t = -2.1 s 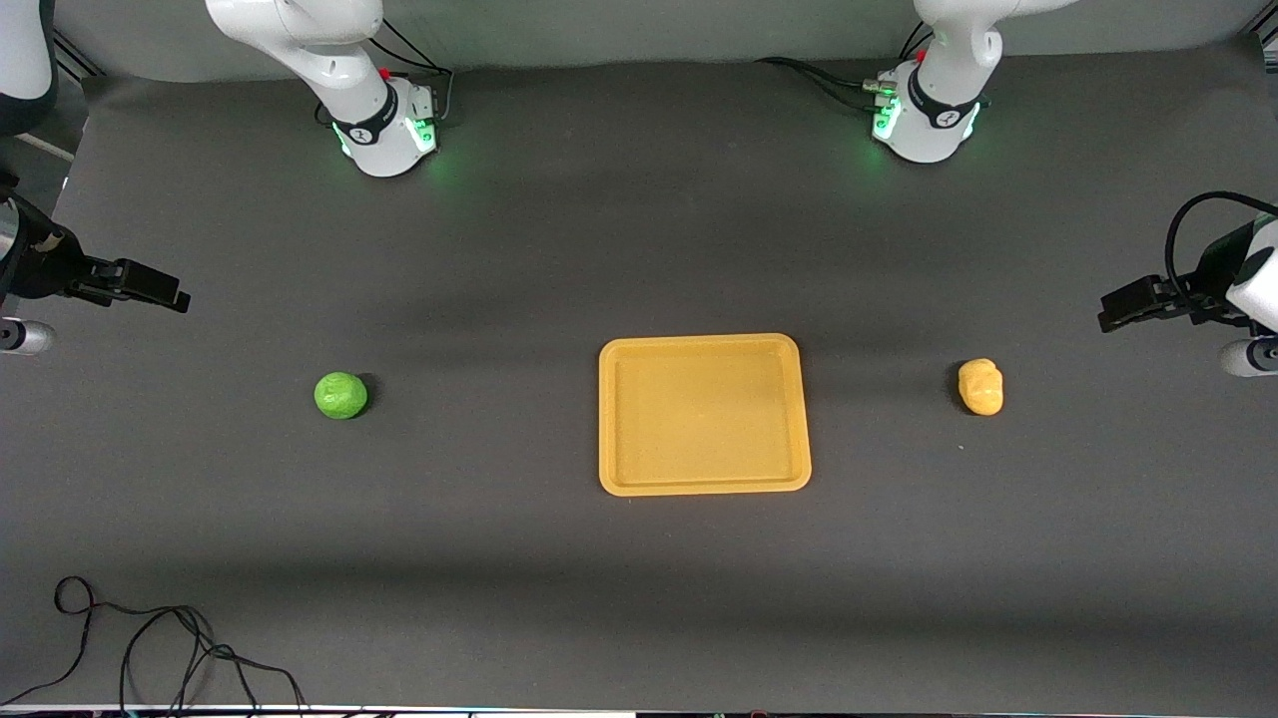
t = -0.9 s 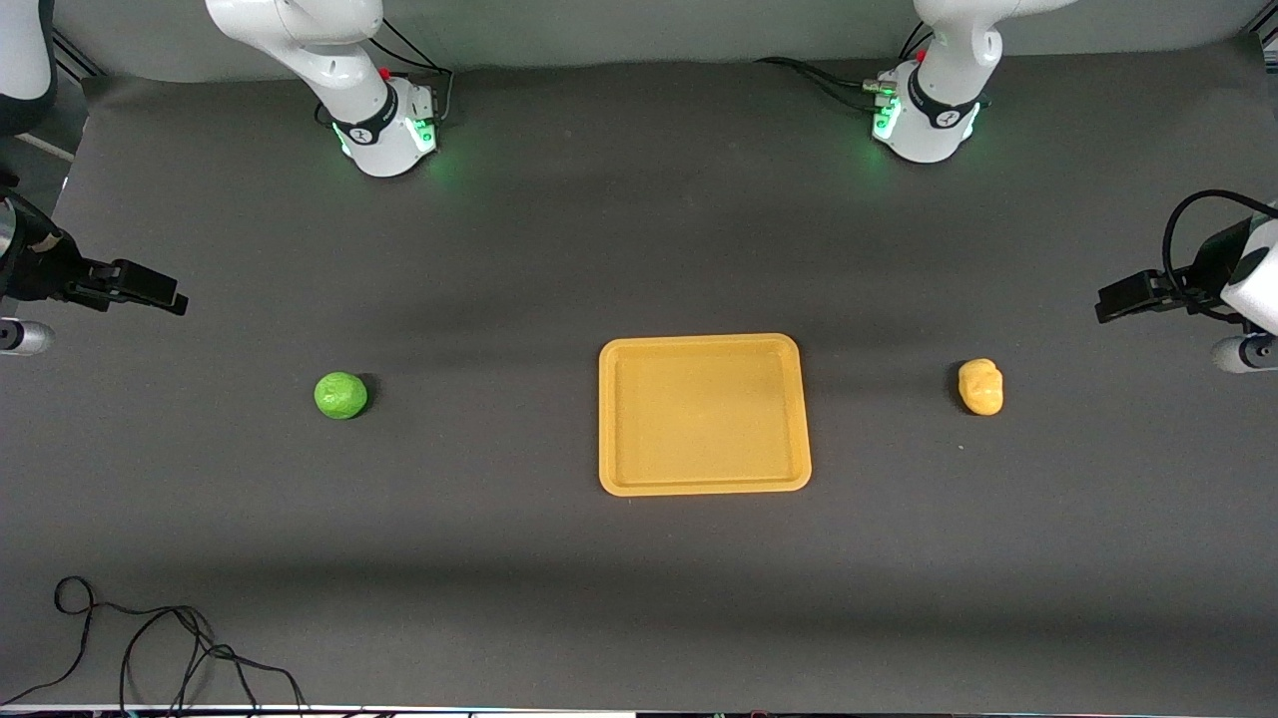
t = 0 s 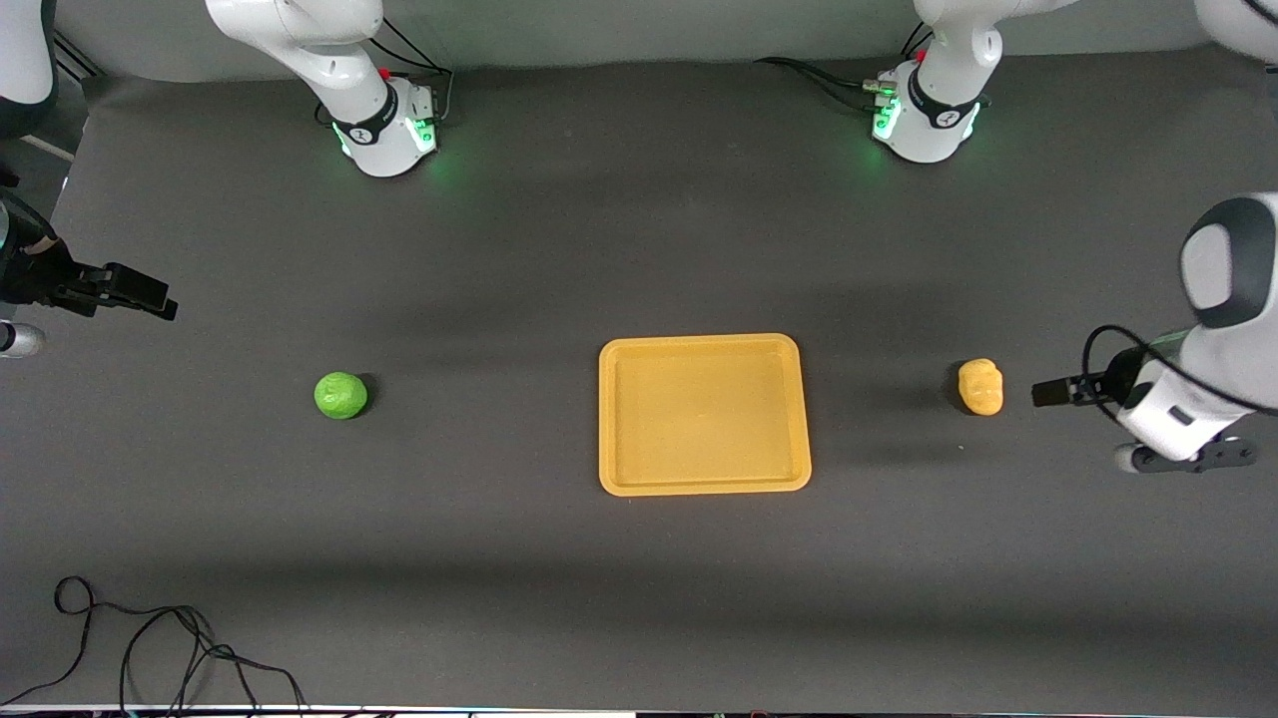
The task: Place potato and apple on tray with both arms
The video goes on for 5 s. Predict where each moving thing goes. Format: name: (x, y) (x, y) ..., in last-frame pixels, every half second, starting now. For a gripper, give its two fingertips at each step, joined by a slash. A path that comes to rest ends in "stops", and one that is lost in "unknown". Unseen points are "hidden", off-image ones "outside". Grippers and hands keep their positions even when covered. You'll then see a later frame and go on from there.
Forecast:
yellow potato: (980, 387) (980, 387) (980, 387) (980, 387) (978, 387) (980, 385) (997, 391) (921, 381) (824, 389) (761, 401) (762, 402)
robot's left gripper: (1039, 398)/(1106, 392) (988, 408)/(1046, 403) (964, 399)/(1017, 393) (958, 398)/(1010, 393) (960, 399)/(1001, 395) (965, 398)/(997, 395) (991, 408)/(1029, 406) (915, 395)/(957, 395) (778, 413)/(814, 409) (739, 416)/(772, 412) (746, 415)/(780, 411)
robot's right gripper: (98, 309)/(171, 312) (97, 309)/(170, 313) (96, 309)/(169, 313) (96, 309)/(168, 313) (93, 310)/(165, 314) (91, 311)/(164, 316) (90, 311)/(163, 316) (91, 312)/(163, 316) (94, 312)/(167, 316) (114, 319)/(186, 321) (189, 345)/(254, 344)

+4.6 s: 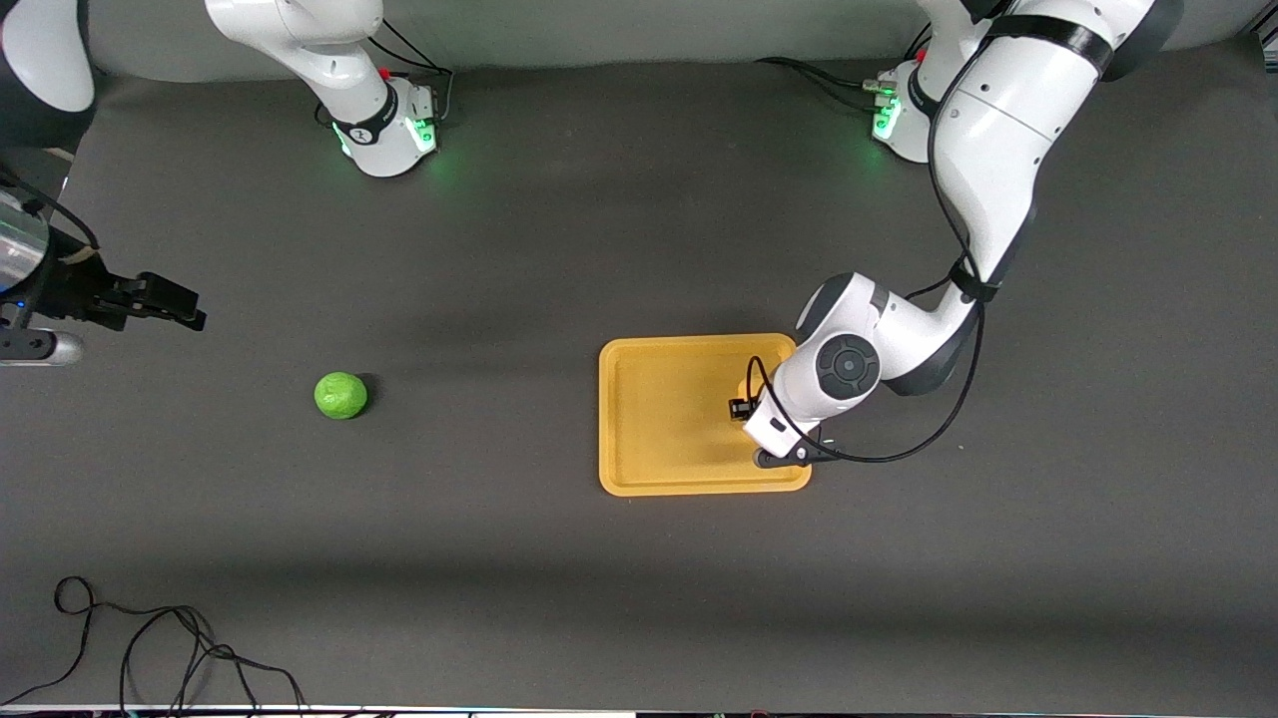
green apple: (341, 395) (341, 395) (341, 395) (340, 395) (338, 395) (338, 395) (338, 395) (338, 391) (340, 391) (327, 402) (329, 419)
robot's left gripper: (742, 415)/(774, 411) (747, 417)/(786, 412) (752, 422)/(804, 413) (808, 438)/(866, 425) (931, 403)/(999, 388) (1063, 360)/(1136, 337) (1124, 323)/(1200, 297) (1109, 322)/(1187, 300) (1103, 329)/(1180, 308) (1104, 334)/(1181, 313) (1110, 331)/(1190, 314)
robot's right gripper: (129, 324)/(201, 324) (210, 351)/(272, 350) (268, 376)/(321, 374) (301, 402)/(350, 399) (304, 402)/(354, 398) (304, 403)/(354, 398) (304, 405)/(354, 397) (308, 403)/(358, 392) (314, 399)/(362, 386) (319, 403)/(356, 393) (259, 438)/(303, 425)

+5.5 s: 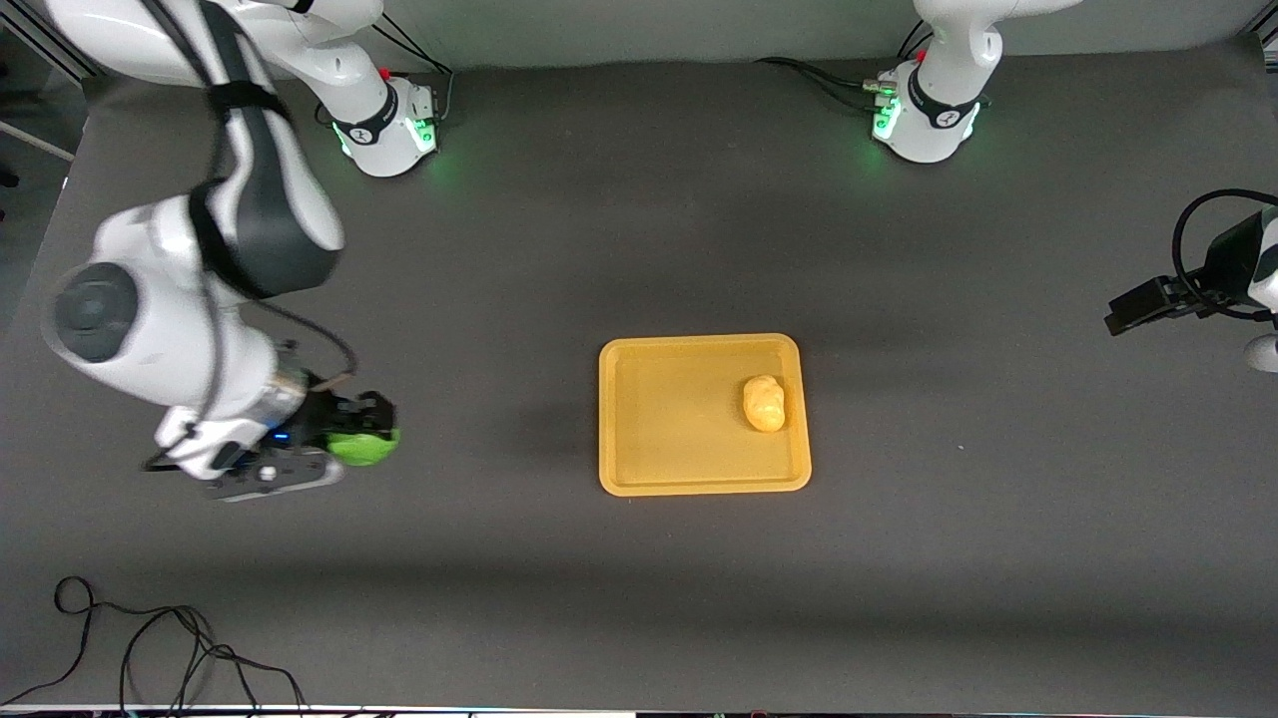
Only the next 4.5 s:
green apple: (361, 435) (617, 401) (697, 375) (689, 405) (683, 413) stops
robot's right gripper: (340, 443)/(391, 434) (583, 401)/(631, 405) (671, 381)/(715, 385) (667, 406)/(708, 410) (660, 414)/(702, 419) (655, 412)/(709, 419) (580, 384)/(648, 397) (350, 382)/(428, 383) (125, 347)/(201, 344) (89, 326)/(165, 325)

